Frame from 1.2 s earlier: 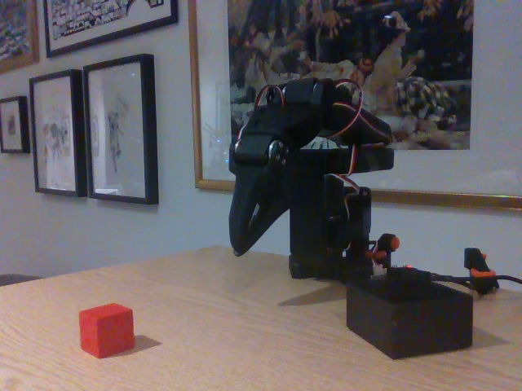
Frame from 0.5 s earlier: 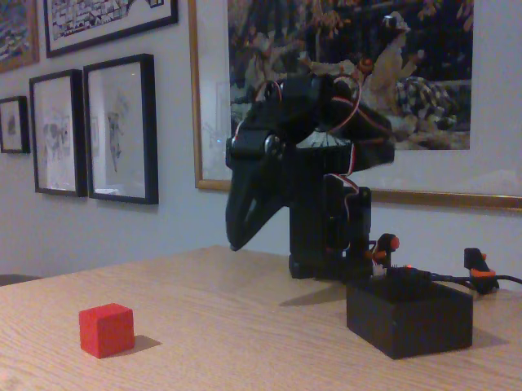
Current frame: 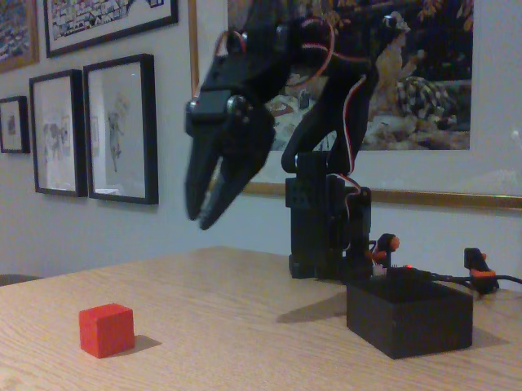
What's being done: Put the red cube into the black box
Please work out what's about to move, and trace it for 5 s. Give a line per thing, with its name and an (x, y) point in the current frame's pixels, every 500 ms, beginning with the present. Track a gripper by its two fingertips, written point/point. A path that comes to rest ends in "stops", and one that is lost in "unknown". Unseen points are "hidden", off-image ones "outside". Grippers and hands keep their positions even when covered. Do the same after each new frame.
red cube: (107, 330) (107, 330) (107, 330) (106, 330) (110, 324) (154, 263) (266, 198) (386, 224) (393, 256) (401, 288) (407, 310)
black robot gripper: (193, 218)/(204, 228) (116, 246)/(165, 262) (82, 292)/(143, 303) (77, 319)/(135, 322) (82, 323)/(133, 319) (133, 269)/(169, 266) (264, 202)/(264, 204) (401, 232)/(365, 231) (404, 258)/(369, 256) (407, 283)/(373, 281) (367, 278)/(342, 279)

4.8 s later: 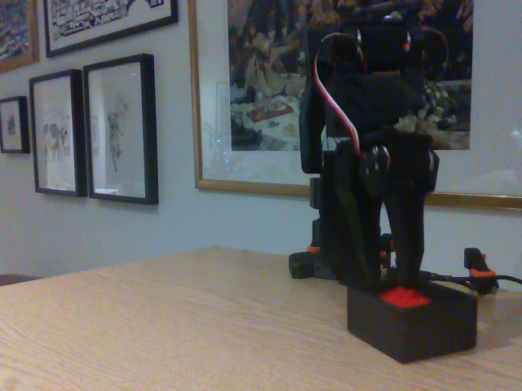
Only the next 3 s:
red cube: (405, 307) (410, 314) (414, 319) stops
black robot gripper: (409, 298)/(375, 296) (304, 249)/(293, 253) (222, 214)/(229, 222) (232, 237)/(237, 242) (240, 254)/(243, 257) (240, 248)/(242, 251) (240, 249)/(242, 253)

